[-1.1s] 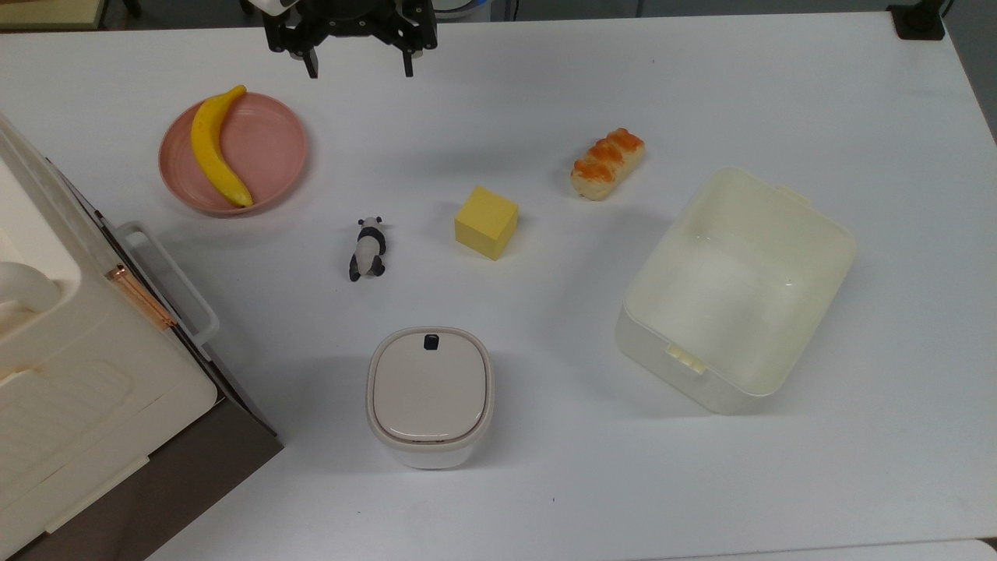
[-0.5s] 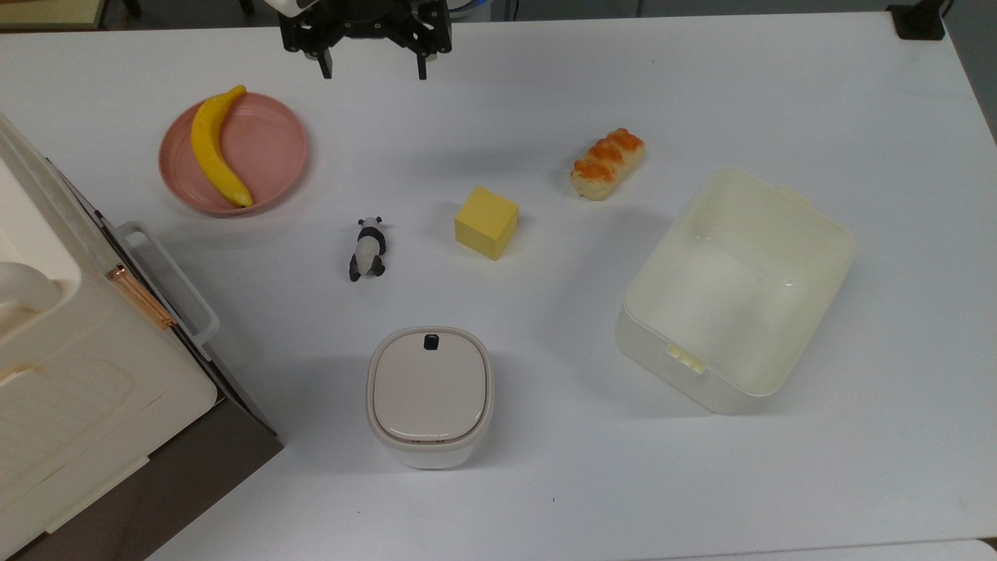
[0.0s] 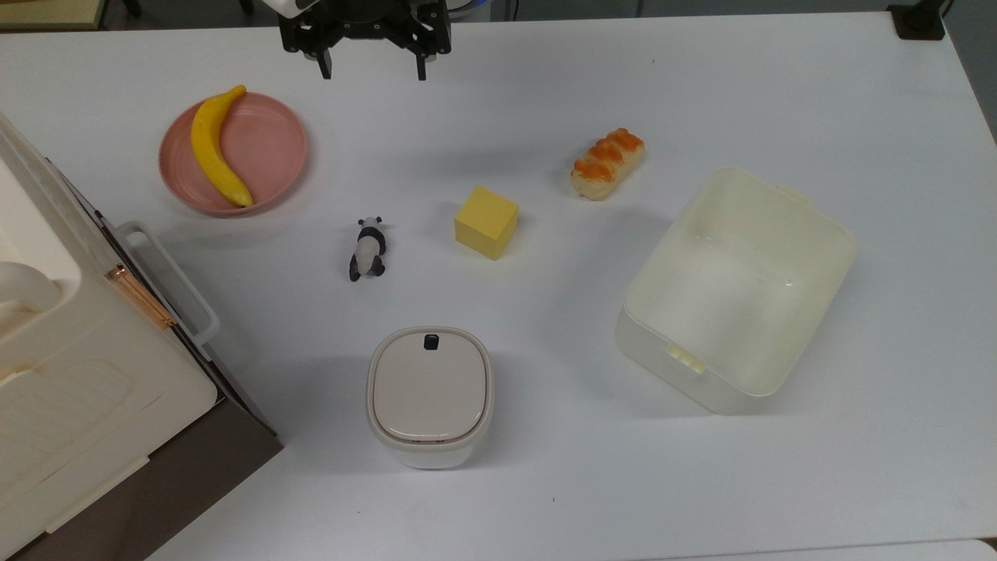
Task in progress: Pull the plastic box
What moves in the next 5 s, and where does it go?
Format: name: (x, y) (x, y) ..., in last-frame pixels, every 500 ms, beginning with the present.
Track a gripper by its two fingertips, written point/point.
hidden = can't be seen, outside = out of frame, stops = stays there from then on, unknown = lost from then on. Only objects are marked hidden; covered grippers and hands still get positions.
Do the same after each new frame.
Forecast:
translucent plastic box: (735, 291) (735, 291) (735, 291) (735, 291) (735, 291) (735, 291) (735, 291) (733, 289) (724, 282) (680, 264) (659, 257)
gripper: (333, 71)/(418, 72) (327, 70)/(413, 72) (326, 71)/(412, 71) (354, 100)/(438, 94) (472, 167)/(553, 143) (584, 199)/(650, 156) (664, 248)/(714, 201) (683, 275)/(722, 228) (648, 268)/(678, 216) (597, 243)/(632, 190) (575, 236)/(616, 185)

